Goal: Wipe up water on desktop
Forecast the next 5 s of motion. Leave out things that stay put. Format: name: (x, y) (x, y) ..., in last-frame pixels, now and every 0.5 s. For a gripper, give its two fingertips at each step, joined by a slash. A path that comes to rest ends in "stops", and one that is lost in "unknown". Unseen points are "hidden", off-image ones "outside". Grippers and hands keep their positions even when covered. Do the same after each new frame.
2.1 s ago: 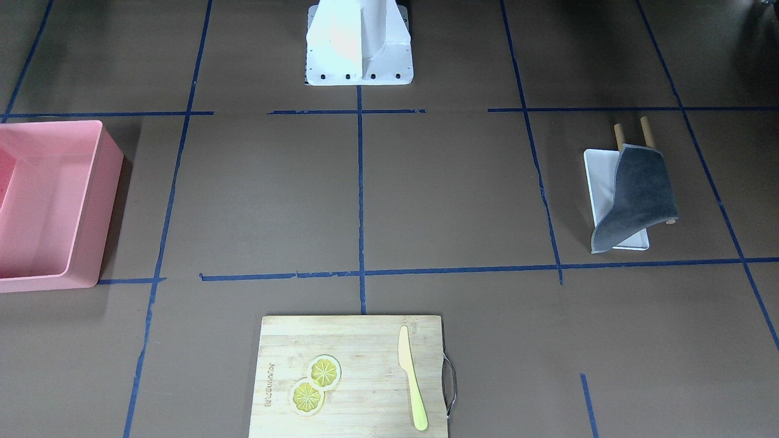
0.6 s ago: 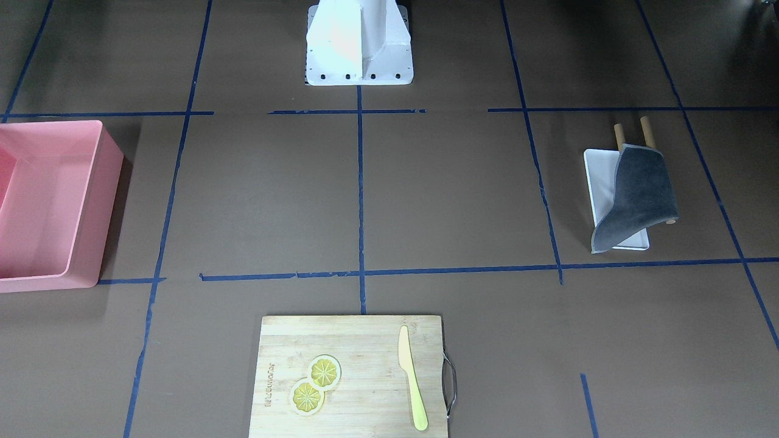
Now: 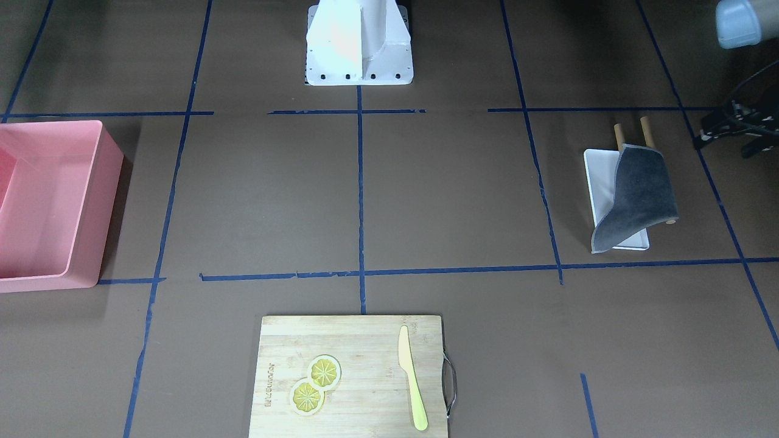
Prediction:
grey cloth: (637, 196) (637, 196) (636, 197) (634, 198) (628, 200) (622, 202) (520, 201) (435, 198) (396, 191) (358, 185) (339, 177)
robot's left gripper: (739, 157)/(694, 149) (692, 180)/(650, 174) (672, 187)/(639, 182) (659, 189)/(650, 188) (656, 186)/(655, 186) (629, 187)/(628, 187) (519, 181)/(518, 181) (423, 184)/(422, 185) (368, 179)/(367, 179) (341, 163)/(340, 163) (324, 150)/(323, 150)
robot's right gripper: outside outside outside outside outside outside (63, 168)/(19, 187) (171, 160)/(128, 183) (269, 133)/(228, 161) (319, 122)/(278, 148) (338, 121)/(297, 144)

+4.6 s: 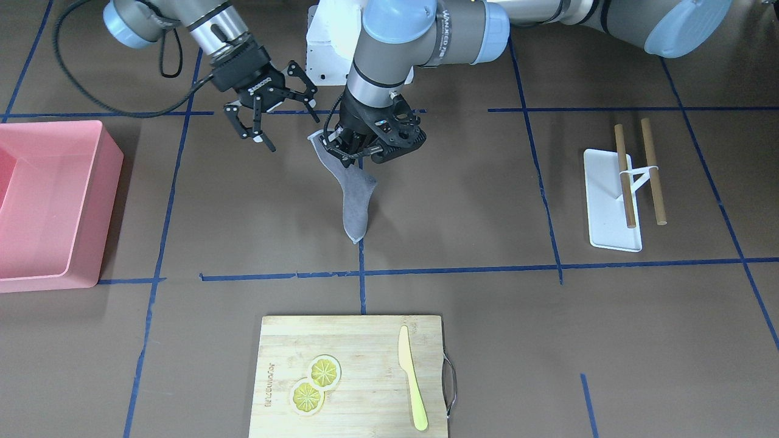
grey cloth: (349, 184) (336, 175) (326, 169) (322, 168) (313, 167) (254, 160) (263, 165) (275, 170) (252, 169) (229, 167) (249, 177)
robot's left gripper: (338, 160)/(336, 161) (322, 148)/(321, 148) (318, 141)/(317, 142) (319, 140)/(317, 141) (340, 135)/(313, 141) (422, 157)/(377, 164) (508, 181)/(462, 184) (604, 189)/(552, 187) (686, 189)/(626, 183) (728, 185)/(665, 180) (740, 184)/(676, 179)
robot's right gripper: (325, 121)/(284, 147) (339, 122)/(298, 144) (337, 126)/(302, 144) (314, 144)/(311, 145) (302, 145)/(300, 145) (250, 136)/(248, 136) (217, 131)/(215, 131) (290, 151)/(288, 151) (281, 154)/(279, 154) (196, 155)/(194, 155) (261, 166)/(259, 166)

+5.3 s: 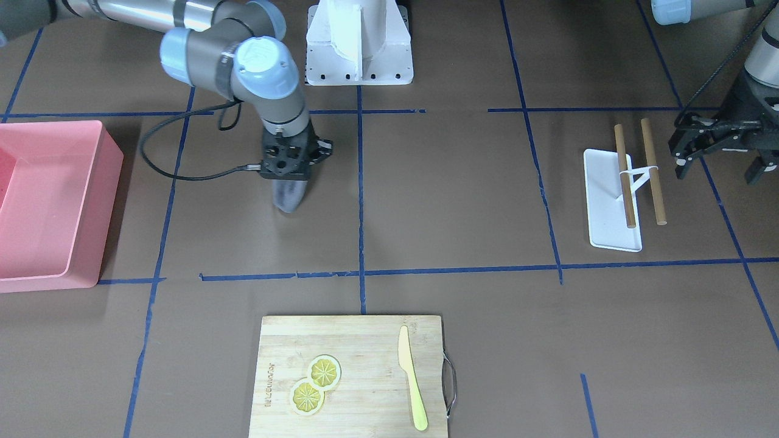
grey cloth: (290, 190) (259, 192) (228, 194) (233, 194) (276, 193) (320, 191) (253, 171) (164, 159) (26, 166) (21, 190) (29, 211)
robot's left gripper: (741, 184)/(677, 179) (733, 181)/(670, 175) (732, 181)/(670, 174) (736, 180)/(673, 173) (739, 179)/(676, 172) (742, 175)/(679, 168) (743, 174)/(680, 166) (742, 171)/(680, 164) (742, 167)/(680, 160) (742, 167)/(681, 160) (755, 159)/(695, 154)
robot's right gripper: (306, 167)/(304, 167) (342, 179)/(340, 179) (273, 179)/(271, 179) (211, 172)/(209, 172) (261, 171)/(259, 171) (336, 169)/(334, 169) (250, 147)/(248, 147) (98, 132)/(96, 132) outside outside outside

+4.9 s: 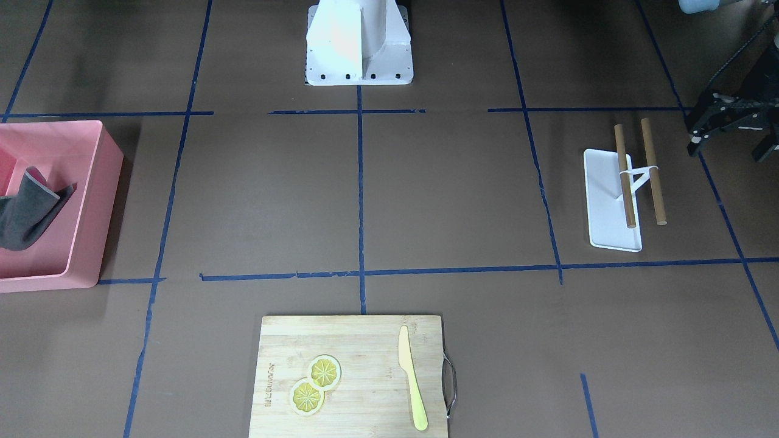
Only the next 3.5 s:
robot's left gripper: (749, 162)/(688, 157) outside/(747, 136) outside outside stops

